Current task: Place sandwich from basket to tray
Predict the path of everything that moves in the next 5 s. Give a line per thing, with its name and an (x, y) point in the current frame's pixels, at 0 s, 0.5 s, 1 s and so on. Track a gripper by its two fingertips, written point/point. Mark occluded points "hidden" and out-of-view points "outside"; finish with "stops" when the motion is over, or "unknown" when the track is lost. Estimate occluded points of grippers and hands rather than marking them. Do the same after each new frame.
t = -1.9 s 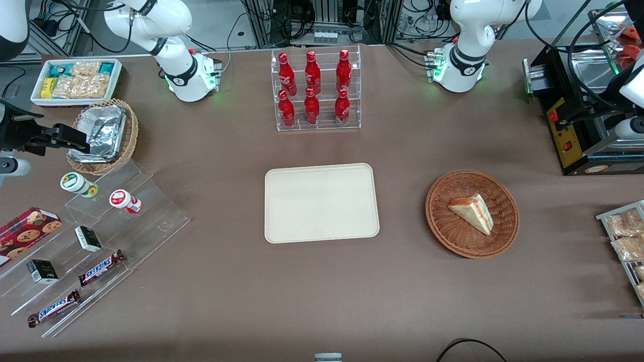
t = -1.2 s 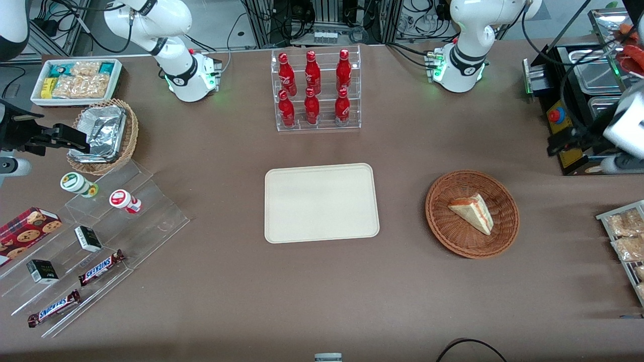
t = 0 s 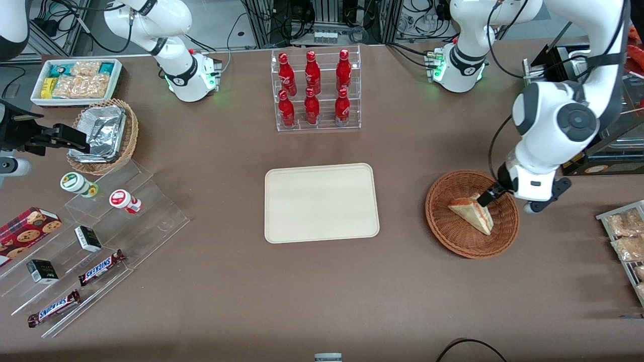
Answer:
triangular sandwich: (474, 212) (474, 212) (474, 212) (474, 212) (475, 212) (479, 211) (484, 211) (448, 213) (386, 212) (364, 210) (344, 208)
gripper: (482, 204)/(504, 186) (467, 213)/(486, 195) (467, 214)/(485, 196) (467, 213)/(485, 194) (465, 214)/(482, 196) (470, 211)/(478, 203) (485, 205)/(490, 201) (448, 204)/(452, 201) (379, 194)/(384, 193) (338, 196)/(343, 195) (331, 194)/(336, 194)

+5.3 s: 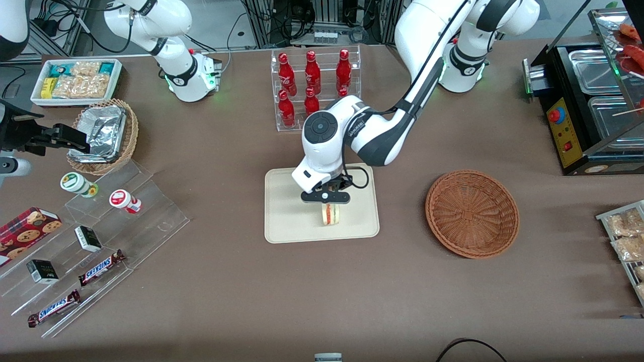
triangular sandwich: (330, 207) (322, 206) (316, 205) stops
gripper: (328, 192)/(333, 192) (320, 192)/(325, 192) (314, 195)/(319, 195) (304, 195)/(325, 196) (304, 197)/(335, 195) (341, 200)/(375, 191) (410, 212)/(443, 196) (474, 212)/(510, 197) (520, 199)/(556, 187) (534, 183)/(571, 171) (547, 170)/(583, 161)

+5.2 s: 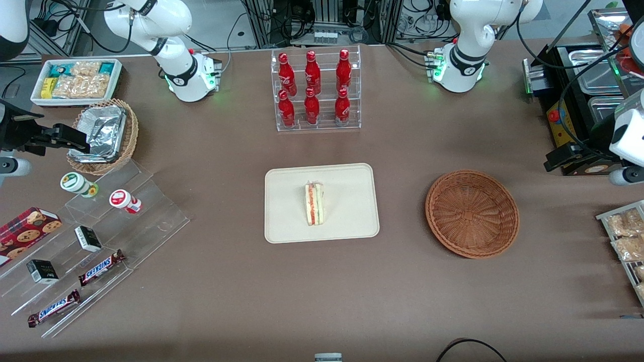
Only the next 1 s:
gripper: (548, 168)/(585, 160) (551, 163)/(588, 158) (572, 146)/(610, 142)

